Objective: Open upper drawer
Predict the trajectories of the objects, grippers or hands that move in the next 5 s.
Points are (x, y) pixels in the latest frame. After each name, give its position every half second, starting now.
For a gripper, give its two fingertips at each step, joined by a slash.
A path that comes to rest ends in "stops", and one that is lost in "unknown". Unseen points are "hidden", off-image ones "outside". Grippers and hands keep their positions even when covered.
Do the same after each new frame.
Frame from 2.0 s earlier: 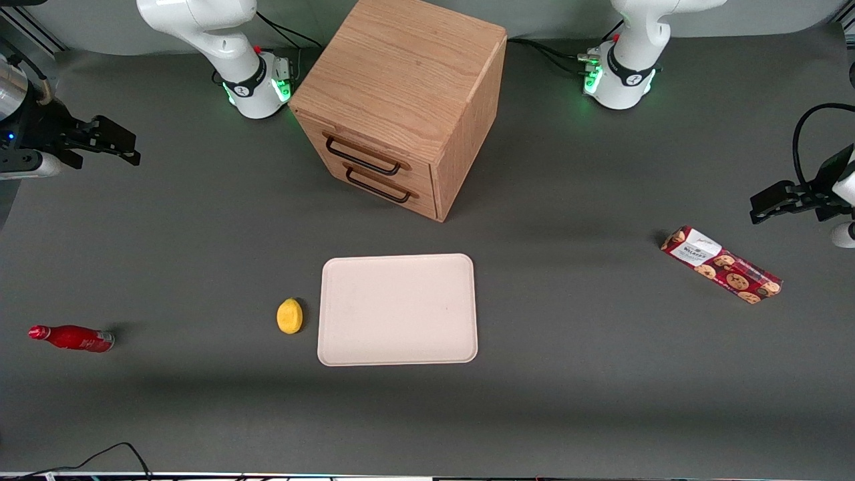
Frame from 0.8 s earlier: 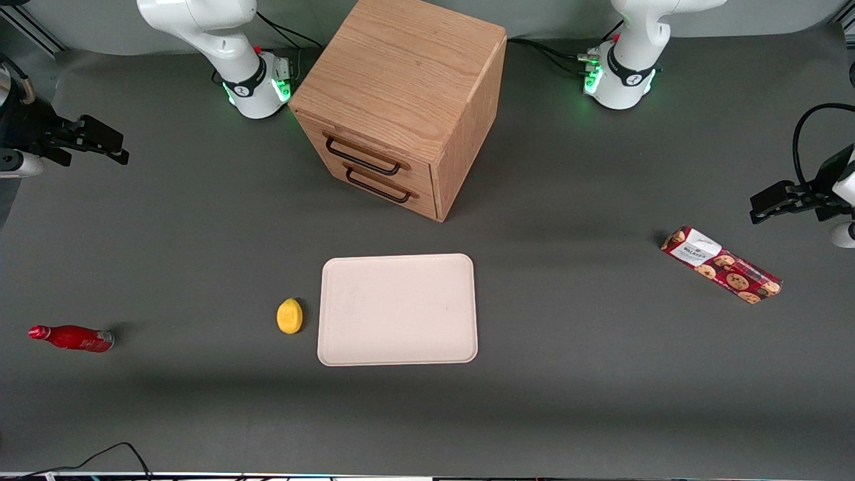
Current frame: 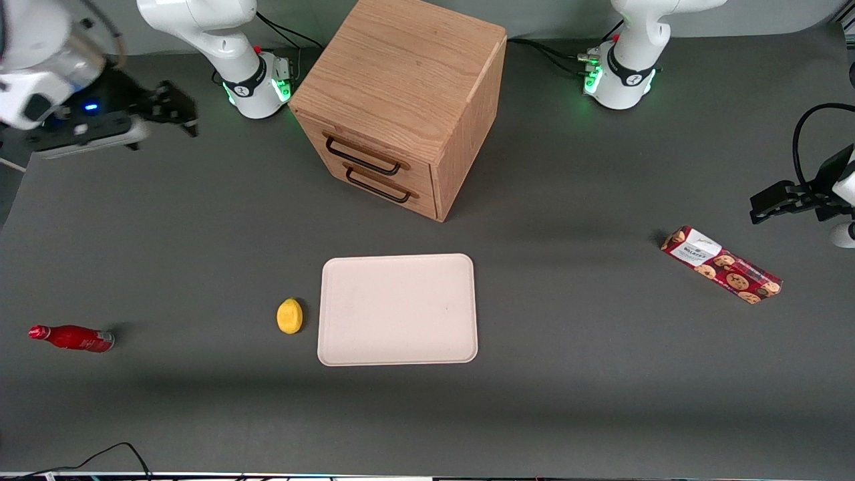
gripper: (139, 145)/(193, 133) (210, 124)/(263, 107) (230, 117)/(279, 94) (278, 133)/(308, 91) (296, 152)/(318, 110) (301, 166)/(325, 126) (326, 185)/(350, 151) (340, 193)/(364, 160) (346, 195)/(368, 162) stops

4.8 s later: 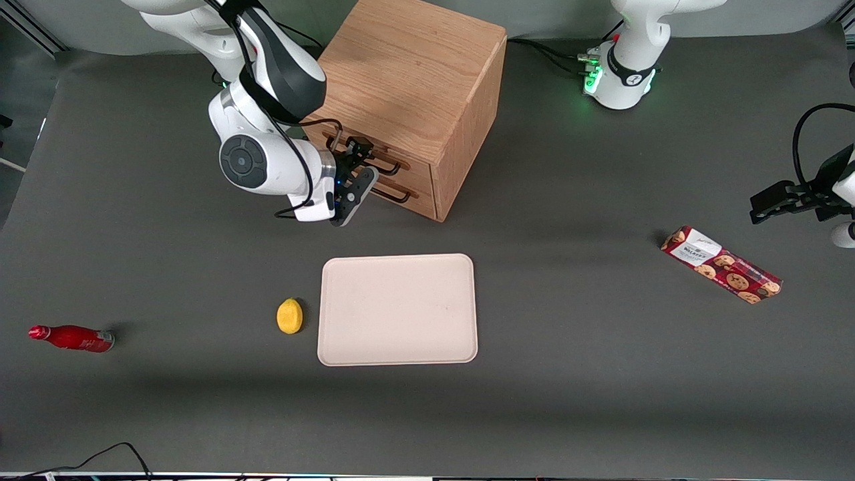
wooden upper drawer with black handle: (387, 108) (387, 108) (386, 112) (381, 121) (375, 131) (371, 138) (367, 146) (362, 154) (358, 163) (352, 174) (345, 187)
gripper: (349, 190)/(371, 156) (345, 191)/(368, 159) (341, 194)/(363, 161) (332, 205)/(353, 172) (323, 217)/(345, 184) (318, 224)/(340, 192) (314, 233)/(336, 200) (308, 244)/(331, 211) (298, 256)/(320, 222) (288, 268)/(312, 234) (273, 282)/(297, 249)

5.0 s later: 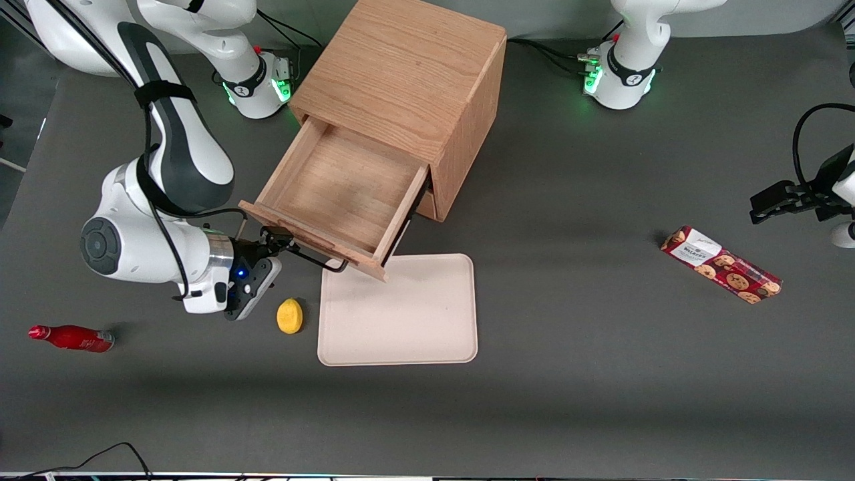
wooden upper drawer with black handle: (345, 187) (342, 192) (340, 197) (335, 203) stops
gripper: (272, 283)/(297, 249) (274, 291)/(299, 257) (278, 299)/(302, 265) (273, 308)/(298, 274) (272, 310)/(296, 275) (273, 311)/(293, 274) (269, 313)/(288, 275) (266, 309)/(285, 271) (241, 315)/(262, 276) (235, 306)/(258, 268) (200, 259)/(232, 222)

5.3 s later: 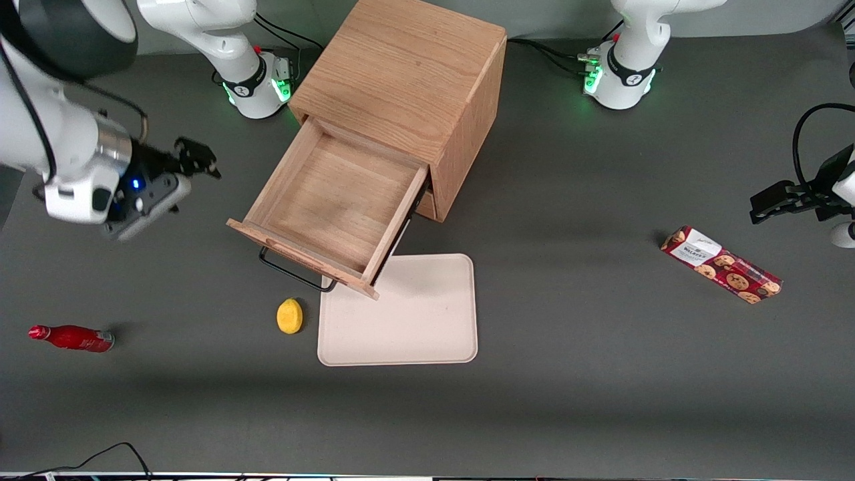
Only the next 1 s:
gripper: (178, 207)/(217, 176) (150, 142)/(196, 122) (111, 153)/(160, 138)

